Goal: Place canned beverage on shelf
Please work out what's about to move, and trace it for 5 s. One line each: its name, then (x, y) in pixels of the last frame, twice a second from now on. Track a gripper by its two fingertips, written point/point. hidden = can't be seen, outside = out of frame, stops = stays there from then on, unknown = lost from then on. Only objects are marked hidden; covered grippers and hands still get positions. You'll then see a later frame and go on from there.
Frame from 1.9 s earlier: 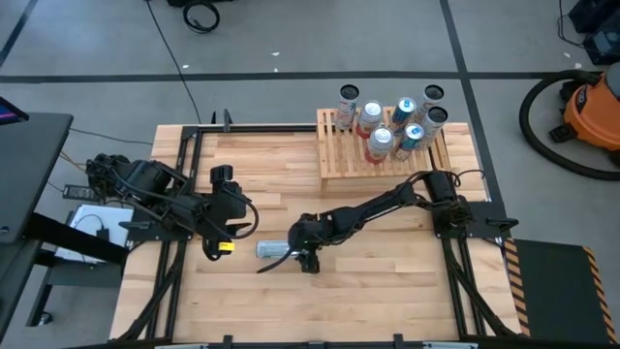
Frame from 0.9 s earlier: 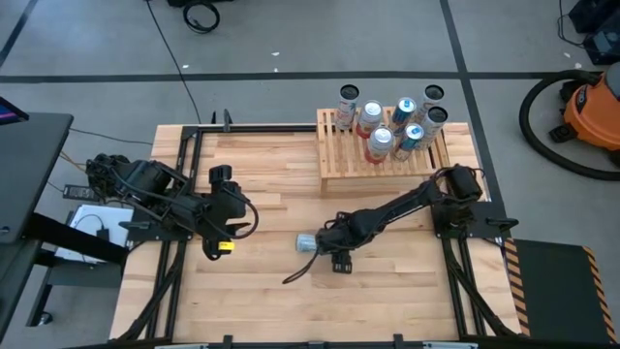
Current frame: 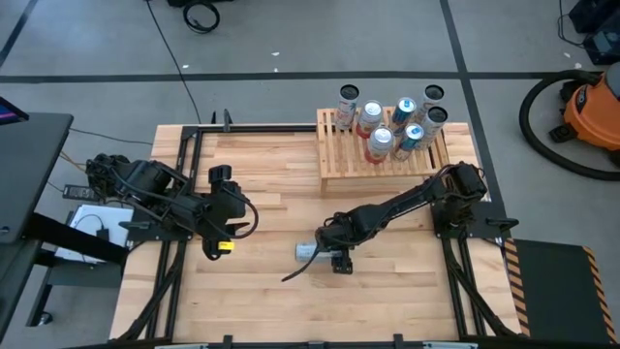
slim silver can with black top: (316, 252) (317, 249) (318, 246) (319, 242) (320, 241) (316, 239) (318, 207) (314, 178) (307, 153) (313, 140) (328, 144)
robot's right gripper: (334, 261)/(335, 239) (314, 258)/(315, 236) (307, 253)/(307, 231) (307, 257)/(307, 235) (308, 254)/(308, 236) (304, 253)/(304, 236) (303, 218)/(309, 199) (302, 186)/(313, 166) (291, 159)/(301, 139) (297, 139)/(311, 121) (323, 140)/(336, 126)

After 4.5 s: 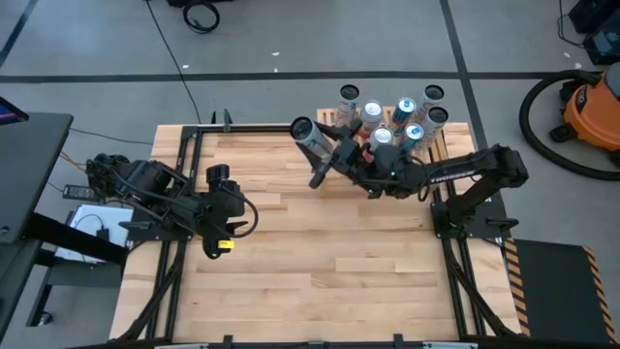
slim silver can with black top: (313, 140) (328, 144) (338, 148) (337, 151) (336, 153) (330, 152) (332, 155) (336, 155) (338, 154) (340, 154) (343, 152)
robot's right gripper: (297, 139)/(311, 121) (323, 140)/(336, 126) (329, 147)/(341, 135) (330, 154)/(342, 141) (327, 154)/(337, 141) (315, 151)/(328, 140) (319, 152)/(335, 141) (323, 155)/(341, 144) (325, 154)/(343, 144) (324, 154)/(345, 143) (330, 154)/(354, 143)

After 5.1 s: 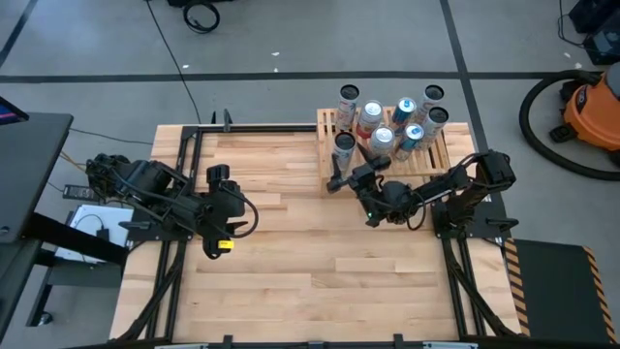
slim silver can with black top: (343, 152) (343, 152) (343, 152) (343, 152) (343, 152) (343, 152) (343, 152) (345, 147) (346, 141) stops
robot's right gripper: (331, 154)/(356, 143) (335, 156)/(360, 146) (335, 163)/(360, 153) (342, 184)/(355, 176) (340, 178)/(340, 178) (335, 171)/(335, 171) (337, 166)/(337, 166) (341, 157)/(342, 157) (347, 154)/(348, 154) (349, 149)/(349, 149) (355, 150)/(356, 149)

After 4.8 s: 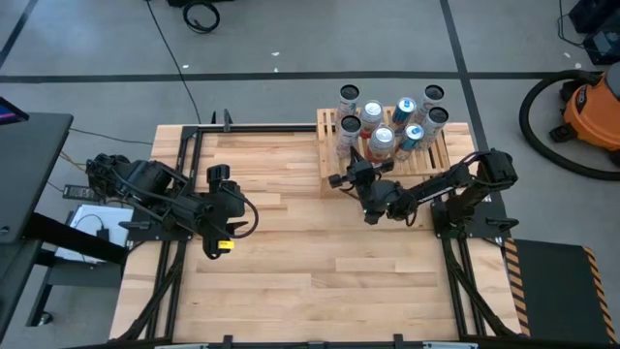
robot's left gripper: (247, 201)/(248, 222) (247, 201)/(248, 221) (246, 200)/(247, 221) (246, 196)/(248, 217) (230, 178)/(233, 199) (186, 147)/(185, 167) (197, 166)/(195, 186) (232, 201)/(230, 219) (249, 221)/(246, 238) (246, 244)/(238, 260) (242, 253)/(232, 268)
robot's right gripper: (351, 147)/(351, 147) (359, 168)/(360, 168) (383, 154)/(383, 154) (404, 146)/(404, 146) (433, 138)/(433, 137) (440, 155)/(440, 154) (433, 192)/(433, 192) (423, 196)/(423, 194) (451, 258)/(450, 257) (467, 282)/(465, 281) (480, 294)/(478, 293)

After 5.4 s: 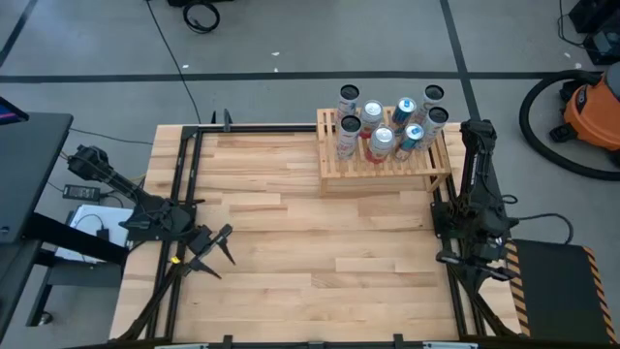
robot's left gripper: (235, 265)/(222, 278) (232, 269)/(218, 282) (233, 268)/(219, 281) (233, 268)/(219, 281) (230, 267)/(216, 280) (223, 262)/(207, 275) (218, 259)/(202, 273) (214, 257)/(198, 270) (208, 252)/(191, 266) stops
robot's right gripper: (474, 300)/(472, 300) (469, 301)/(467, 301) (468, 301)/(467, 301) (470, 301)/(468, 300) (472, 299)/(470, 298) (473, 287)/(471, 286) (476, 276)/(474, 276) stops

